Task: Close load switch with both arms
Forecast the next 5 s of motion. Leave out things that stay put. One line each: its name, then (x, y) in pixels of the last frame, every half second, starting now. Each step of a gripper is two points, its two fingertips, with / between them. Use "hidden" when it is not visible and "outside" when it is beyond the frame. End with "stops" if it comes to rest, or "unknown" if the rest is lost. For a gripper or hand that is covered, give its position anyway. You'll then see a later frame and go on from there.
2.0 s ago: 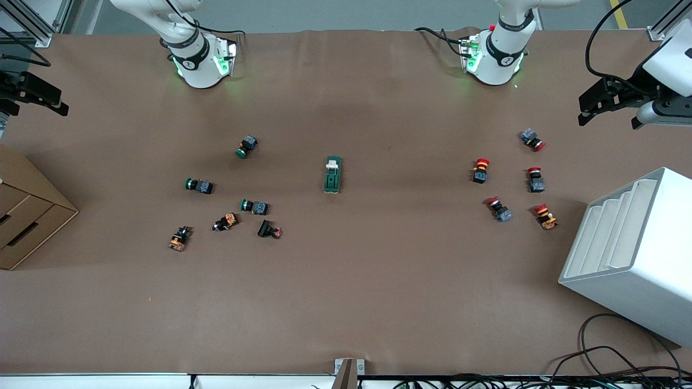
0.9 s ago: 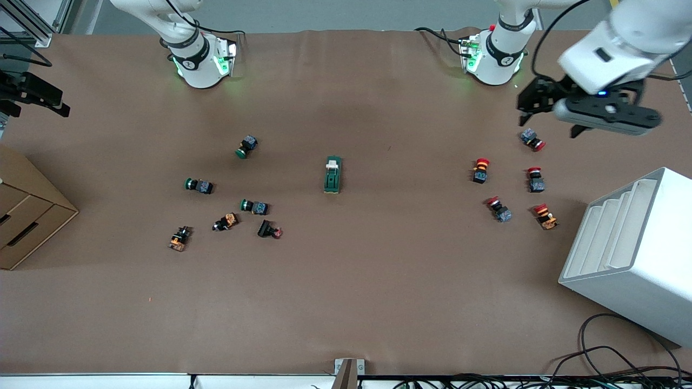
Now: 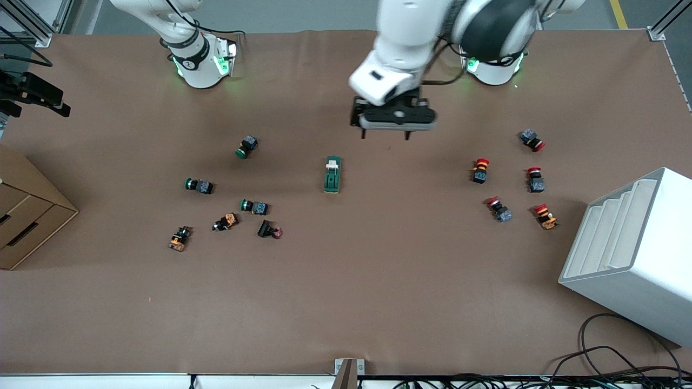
robot's left gripper: (364, 136)/(404, 137) (323, 143)/(356, 137) (313, 149)/(342, 142) (322, 143)/(348, 137) (319, 146)/(345, 144) (322, 153)/(348, 152) (321, 156)/(347, 156) (323, 160)/(349, 161) stops
robot's right gripper: (21, 113)/(67, 113) (21, 113)/(67, 113) (19, 112)/(65, 112) (15, 113)/(61, 113) (29, 137)/(72, 138) (65, 140)/(102, 149) (153, 144)/(186, 163) (217, 149)/(245, 172) (251, 163)/(274, 186) (302, 159)/(322, 182) (328, 155)/(346, 176)

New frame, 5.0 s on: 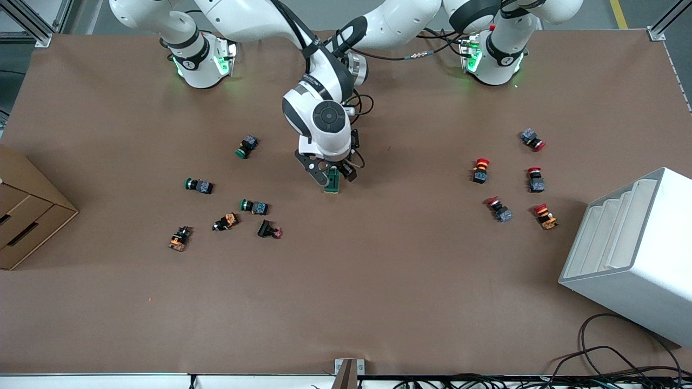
white load switch lever: (332, 164) (332, 165) (332, 167) (332, 171) (332, 178) (331, 186) stops
robot's left gripper: (323, 161)/(349, 162) (323, 161)/(349, 162) (323, 161)/(349, 162) (323, 161)/(349, 162) (323, 161)/(349, 162) (323, 161)/(349, 162) (323, 161)/(349, 162) (323, 162)/(349, 162) (323, 165)/(349, 163) (311, 165)/(338, 159) (307, 164)/(339, 157)
robot's right gripper: (328, 155)/(347, 175) (331, 155)/(350, 173) (334, 159)/(352, 177) (335, 160)/(353, 179) (329, 176)/(348, 195) (330, 182)/(348, 201) (332, 187)/(350, 205) (320, 199)/(340, 219) (258, 215)/(286, 230) (178, 208)/(213, 213) (91, 195)/(131, 193)

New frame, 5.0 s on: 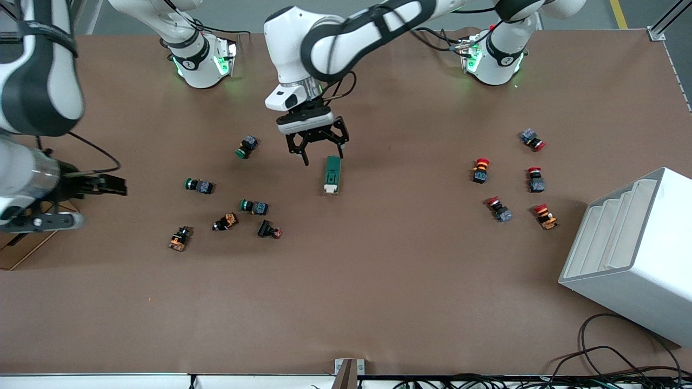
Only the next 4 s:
robot's left gripper: (309, 164)/(341, 158) (338, 174)/(377, 170) (413, 184)/(457, 184) (527, 172)/(573, 176) (622, 139)/(669, 139) (619, 118)/(666, 118) (602, 109)/(648, 108) (593, 108)/(641, 108) (587, 112)/(636, 113)
robot's right gripper: (86, 195)/(125, 192) (47, 179)/(90, 174) (44, 175)/(88, 172) (36, 174)/(81, 171) (33, 159)/(79, 156) (27, 141)/(73, 139) (17, 126)/(64, 124) (20, 110)/(65, 111) (25, 111)/(70, 111)

